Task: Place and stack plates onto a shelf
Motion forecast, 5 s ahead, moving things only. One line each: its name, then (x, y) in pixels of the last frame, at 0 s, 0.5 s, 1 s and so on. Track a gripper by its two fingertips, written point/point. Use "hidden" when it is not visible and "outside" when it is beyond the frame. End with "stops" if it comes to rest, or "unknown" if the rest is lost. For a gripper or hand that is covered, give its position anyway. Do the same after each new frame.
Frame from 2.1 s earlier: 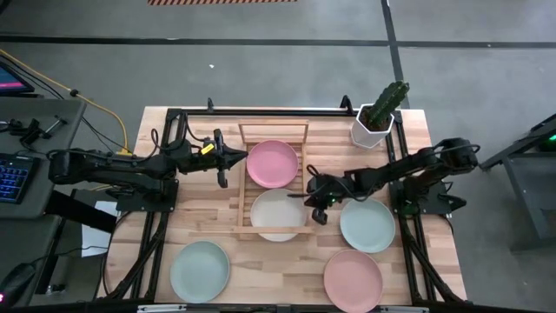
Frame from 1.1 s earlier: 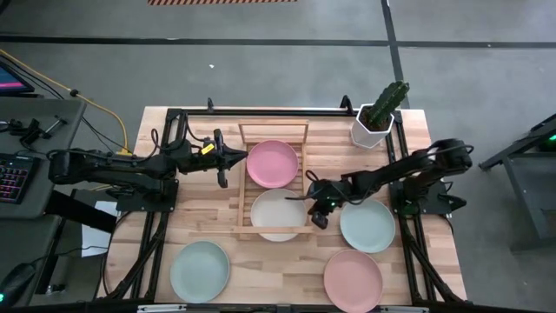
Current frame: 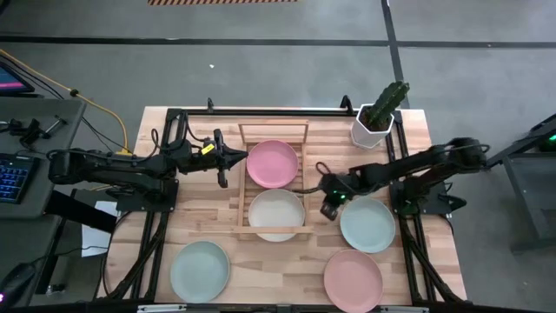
light blue plate: (367, 225) (367, 225) (367, 225) (367, 225) (367, 225) (363, 229) (354, 225) (332, 205) (303, 180) (284, 189) (281, 203)
robot's right gripper: (323, 203)/(323, 203) (348, 204)/(348, 204) (352, 203)/(353, 201) (357, 203)/(360, 193) (358, 206)/(360, 196) (360, 204)/(360, 201) (361, 202)/(361, 202) (358, 184)/(358, 184) (326, 161)/(326, 161) (304, 179)/(304, 179) (302, 189)/(302, 189)

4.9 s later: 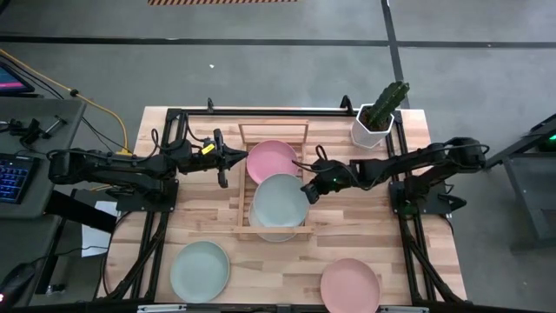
light blue plate: (281, 202) (281, 207) (281, 205) (278, 213) stops
robot's left gripper: (249, 154)/(249, 154) (249, 154)/(249, 154) (249, 154)/(249, 154) (249, 154)/(249, 154) (248, 161)/(248, 161) (240, 161)/(240, 161) stops
robot's right gripper: (302, 188)/(302, 188) (301, 193)/(301, 193) (300, 193)/(303, 191) (302, 199)/(305, 194) (328, 187)/(333, 181) (334, 195)/(339, 188) (334, 234)/(336, 228) (354, 254)/(355, 246) (356, 261)/(358, 253) (363, 261)/(365, 253) (354, 265)/(356, 257)

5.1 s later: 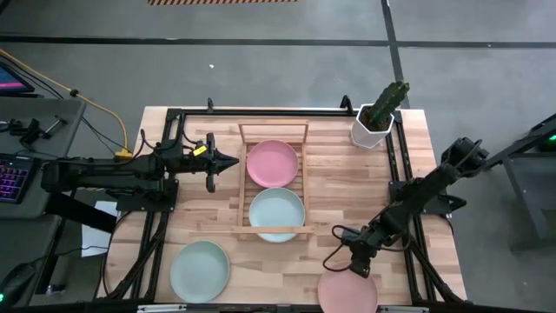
pale pink plate: (347, 294) (347, 294) (347, 294) (348, 297) (324, 274) (304, 240) (292, 201) (280, 163) (276, 158) (274, 162) (273, 163)
robot's right gripper: (354, 267)/(356, 260) (354, 267)/(356, 260) (355, 271)/(357, 264) (355, 269)/(355, 268) (340, 260)/(340, 260) (311, 179)/(311, 179) (315, 149)/(315, 149) (304, 151)/(304, 151) (299, 155)/(299, 155) (293, 158)/(298, 156) (319, 159)/(327, 154)

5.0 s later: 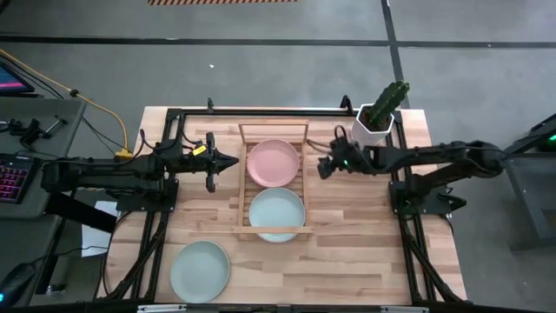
robot's left gripper: (239, 160)/(239, 160) (239, 159)/(239, 159) (239, 159)/(239, 159) (239, 159)/(239, 159) (239, 159)/(239, 159) (239, 159)/(239, 159) (239, 158)/(239, 159) (226, 188)/(225, 198) (211, 216)/(209, 226) (214, 226)/(210, 237) (213, 237)/(208, 247)
robot's right gripper: (319, 159)/(327, 154) (315, 163)/(319, 156) (306, 160)/(310, 150) stops

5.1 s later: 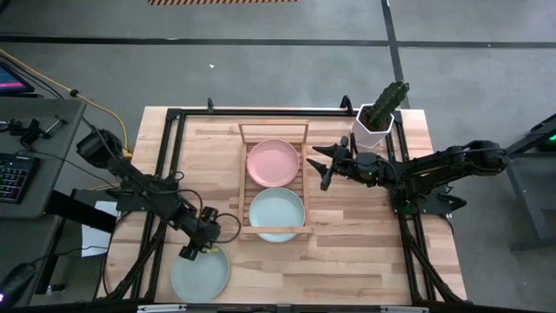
light blue plate: (200, 272) (195, 275) (206, 256) (259, 173) (270, 196) (277, 208) (278, 211) stops
robot's left gripper: (212, 238)/(207, 247) (205, 247)/(205, 248) (210, 225)/(210, 225) (243, 148)/(243, 148) (263, 173)/(263, 173) (269, 184)/(269, 184) (270, 185)/(270, 190) (266, 171)/(266, 180) (248, 167)/(247, 178) (229, 171)/(229, 178) (226, 178)/(226, 178)
robot's right gripper: (307, 159)/(312, 149) (307, 159)/(313, 149) (307, 159)/(313, 149) (307, 159)/(313, 149) (307, 160)/(313, 150) (307, 160)/(313, 150) (307, 160)/(313, 150) (308, 160)/(313, 150) (308, 161)/(313, 151) (307, 160)/(313, 150) (314, 169)/(317, 160)

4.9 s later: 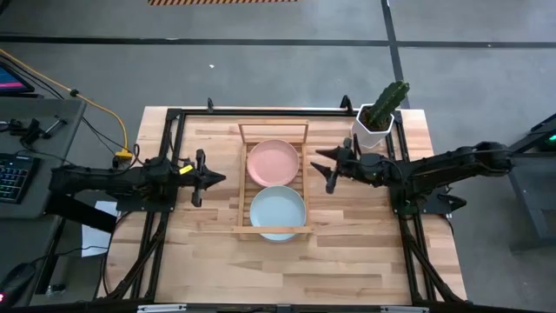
robot's right gripper: (311, 162)/(316, 152) (329, 178)/(329, 177) (339, 176)/(339, 176) (340, 182)/(340, 182) (340, 183)/(340, 183) (347, 181)/(347, 181) stops

